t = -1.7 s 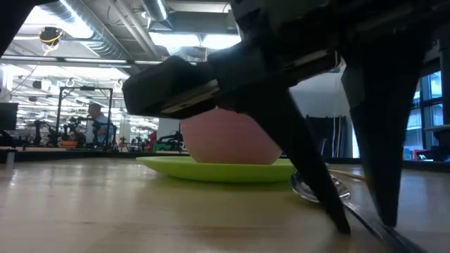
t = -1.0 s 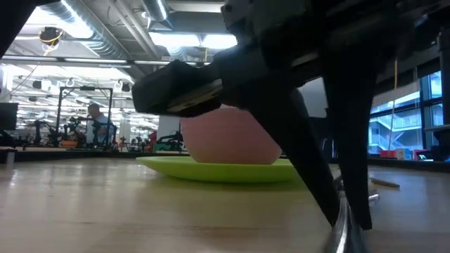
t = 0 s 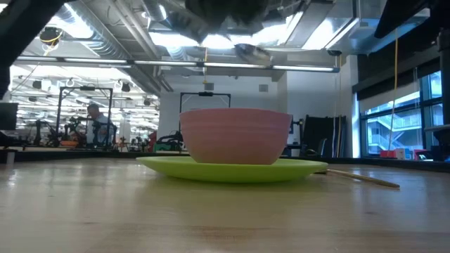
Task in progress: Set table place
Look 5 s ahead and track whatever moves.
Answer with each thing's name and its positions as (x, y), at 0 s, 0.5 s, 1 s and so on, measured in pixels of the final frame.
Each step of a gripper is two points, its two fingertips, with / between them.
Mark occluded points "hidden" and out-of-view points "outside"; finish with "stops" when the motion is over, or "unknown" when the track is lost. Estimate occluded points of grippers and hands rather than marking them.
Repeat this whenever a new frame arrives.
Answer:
metal spoon: (215, 36) (186, 75) (175, 104) (186, 114) (190, 119) (191, 122) stops
robot's left gripper: (215, 26)/(215, 26) (185, 79)/(185, 79) (175, 108)/(175, 108) (194, 110)/(194, 110) (197, 128)/(197, 128) (194, 133)/(201, 127) (240, 94)/(246, 88) (200, 2)/outside outside outside (84, 17)/(83, 17)
robot's right gripper: (382, 35)/(382, 36) (382, 35)/(382, 36) (380, 35)/(380, 35) (379, 34)/(379, 35) (379, 34)/(379, 34) (379, 34)/(379, 34) (379, 34)/(379, 34) (387, 27)/(387, 28) (384, 10)/(385, 10) (346, 12)/(346, 13) (365, 34)/(365, 35)

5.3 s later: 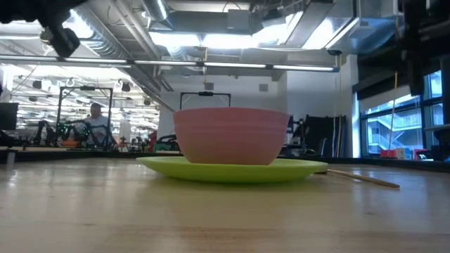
robot's left gripper: (91, 1)/(90, 0) (95, 15)/(94, 12) (106, 23)/(104, 18) outside outside outside (62, 26)/(59, 23) (61, 25)/(61, 25) (63, 28)/(58, 24) (65, 29)/(56, 22) (66, 30)/(55, 21)
robot's right gripper: (359, 55)/(359, 56) (357, 74)/(357, 75) (357, 57)/(357, 58) (365, 31)/(364, 33) (359, 81)/(359, 82) (356, 84)/(355, 85) (356, 84)/(355, 85) (360, 83)/(360, 84) (362, 83)/(361, 84) (367, 47)/(366, 48) (367, 47)/(366, 48)

